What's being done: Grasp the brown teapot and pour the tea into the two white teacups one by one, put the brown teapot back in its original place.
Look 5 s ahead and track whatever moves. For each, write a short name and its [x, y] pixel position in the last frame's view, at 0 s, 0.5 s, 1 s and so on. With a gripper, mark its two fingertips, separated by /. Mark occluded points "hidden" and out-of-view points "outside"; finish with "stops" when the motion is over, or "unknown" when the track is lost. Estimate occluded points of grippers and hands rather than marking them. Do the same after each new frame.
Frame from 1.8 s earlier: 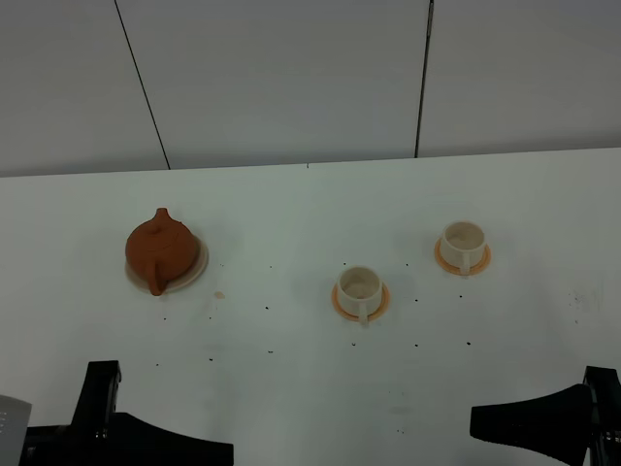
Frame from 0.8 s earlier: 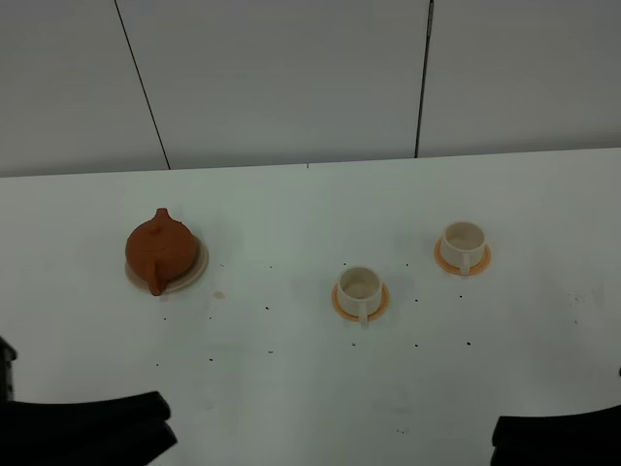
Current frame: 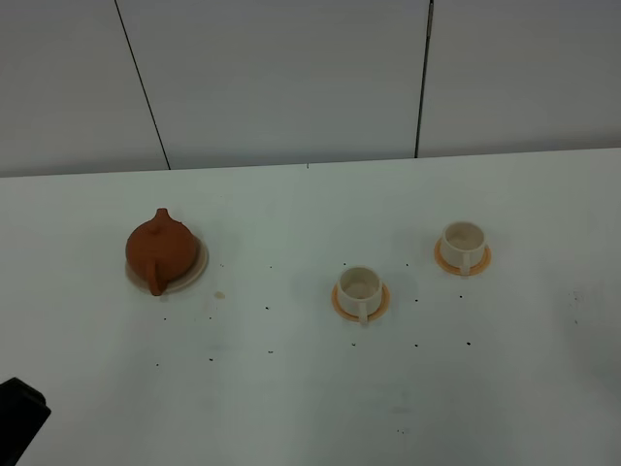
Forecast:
left gripper: [31, 388]/[45, 406] [36, 394]/[50, 412] [49, 410]/[63, 429] [26, 379]/[38, 395] [14, 339]/[24, 362] [20, 312]/[44, 319] [12, 279]/[44, 273] [21, 260]/[52, 257] [78, 274]/[106, 271] [107, 270]/[133, 265] [125, 270]/[150, 265]

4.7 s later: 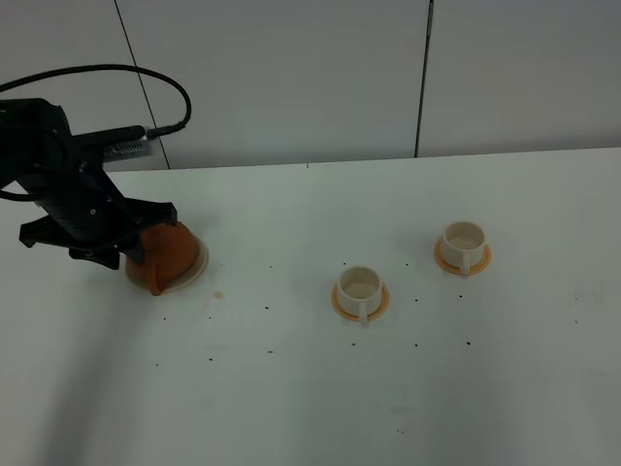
left gripper: [115, 268]/[141, 263] [133, 271]/[157, 266] [133, 275]/[158, 270] [135, 267]/[160, 262] [132, 269]/[157, 264] [135, 273]/[160, 269] [137, 275]/[162, 270] [144, 274]/[169, 269] [148, 275]/[173, 270] stops

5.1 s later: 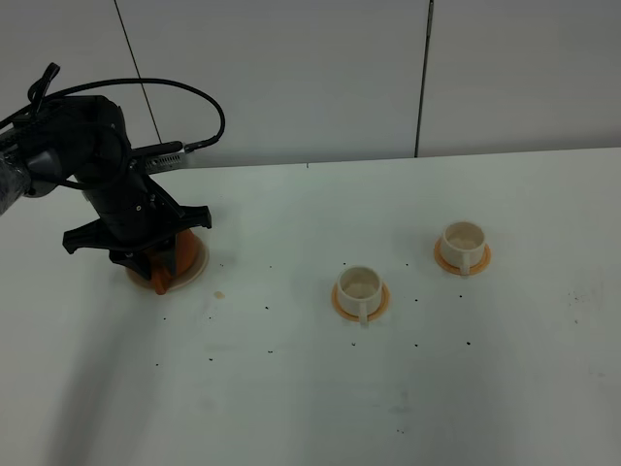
brown teapot: [163, 249] [164, 249] [165, 249] [166, 249] [165, 250] [165, 250] [168, 250] [172, 246] [177, 240] [197, 241] [225, 250]
left gripper: [148, 279]/[173, 274] [149, 279]/[172, 274] [149, 279]/[172, 275] [150, 279]/[169, 275] [150, 279]/[166, 276] [150, 279]/[164, 277] [154, 279]/[167, 277] [157, 274]/[171, 271] [156, 266]/[169, 265] [158, 263]/[171, 261] [166, 270]/[186, 259]

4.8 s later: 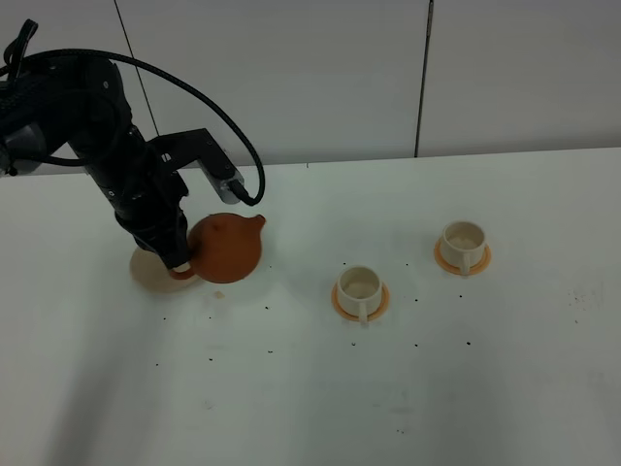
brown teapot: [223, 249] [228, 244] [235, 211] [259, 181] [300, 192] [331, 197] [348, 199] [358, 196] [364, 190] [370, 185] [380, 185]
left gripper: [172, 268]/[184, 259] [167, 266]/[188, 254] [177, 238]/[196, 224] [204, 213]/[221, 197] [249, 224]/[265, 209] [282, 230]/[297, 213] [298, 233]/[313, 215] [306, 232]/[321, 212] [312, 229]/[327, 206] [317, 226]/[333, 200] [327, 229]/[342, 199]

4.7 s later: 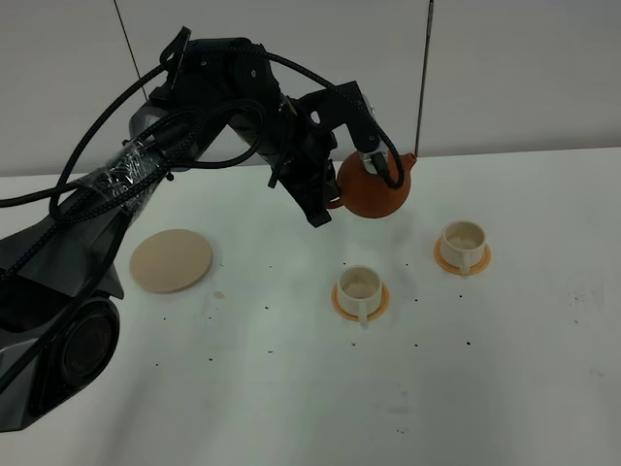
brown teapot: [373, 183] [384, 186] [395, 189] [400, 193] [400, 191] [407, 190] [412, 200] [411, 201] [408, 200] [408, 198] [418, 199]
left gripper: [319, 225]/[335, 198] [331, 231]/[346, 199] [343, 236]/[357, 200] [348, 240]/[364, 200] [346, 238]/[364, 196] [353, 238]/[371, 191] [359, 248]/[376, 199] [356, 247]/[375, 198] [352, 244]/[372, 196] [348, 242]/[372, 192] [355, 242]/[382, 190]

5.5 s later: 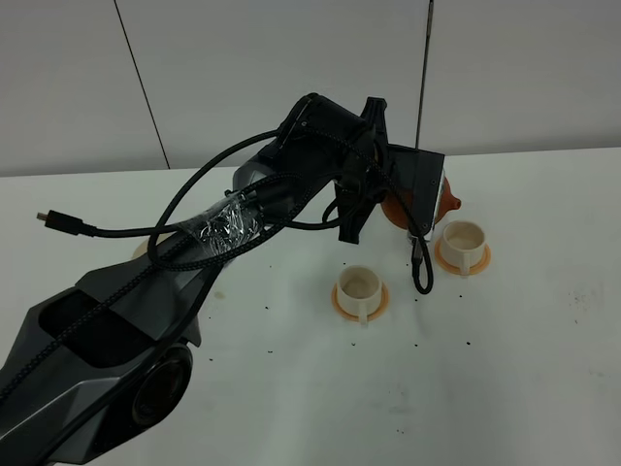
brown teapot: [414, 197] [419, 193] [418, 191] [416, 188] [416, 187] [412, 184] [411, 183] [414, 181] stops
left gripper: [352, 239]/[379, 185] [355, 236]/[383, 181] [353, 233]/[382, 178] [351, 230]/[382, 174] [351, 228]/[382, 170] [348, 225]/[379, 167] [346, 223]/[378, 165] [348, 222]/[382, 162] stops

